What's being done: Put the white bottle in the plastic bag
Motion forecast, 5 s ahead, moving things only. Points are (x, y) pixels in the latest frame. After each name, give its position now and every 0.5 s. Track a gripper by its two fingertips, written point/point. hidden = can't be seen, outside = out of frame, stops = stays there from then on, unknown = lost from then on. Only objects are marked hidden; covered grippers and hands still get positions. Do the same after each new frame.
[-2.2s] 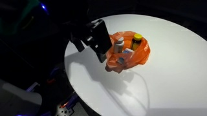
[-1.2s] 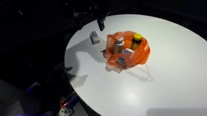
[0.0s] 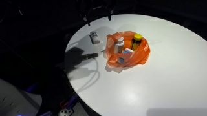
white bottle with dark label: (95, 38) (95, 38) (95, 38) (95, 38) (97, 37) (100, 35) (107, 28) (116, 26) (126, 32) (129, 42) (129, 50)
gripper: (109, 21)/(90, 26) (102, 27)/(87, 32) (102, 31)/(90, 35) (104, 34)/(93, 38) (103, 36)/(93, 39) (102, 36)/(96, 38) (108, 26)/(102, 29) (122, 24)/(113, 28) (132, 33)/(121, 36) (135, 45)/(123, 47) (134, 52)/(123, 54)

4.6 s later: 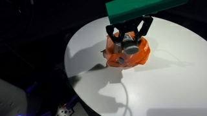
white bottle with dark label: (129, 44) (129, 51) (131, 51) (133, 48) (132, 47) (130, 47) (127, 47) (125, 47) (122, 47) stops
orange plastic bag: (127, 51) (127, 51) (127, 51) (127, 51) (127, 51) (126, 50) (125, 49) (124, 48) stops
white bottle with narrow cap: (119, 46) (119, 46) (119, 46) (119, 46) (118, 46) (116, 45) (115, 45) (113, 44) stops
brown bottle with yellow cap: (136, 43) (136, 43) (136, 43) (136, 43) (136, 42) (134, 42) (133, 41) (132, 41) stops
blue and white container: (125, 56) (125, 56) (125, 56) (125, 56) (125, 56) (123, 55) (122, 55) (121, 55) stops
gripper: (135, 46)/(123, 49) (134, 53)/(123, 55) (136, 53)/(125, 55) (137, 49)/(126, 51) (137, 49)/(127, 51) (133, 49)/(124, 51) (131, 49)/(122, 51) (129, 47)/(119, 49) (125, 41)/(109, 42) (120, 34)/(102, 32) (121, 28)/(101, 25)

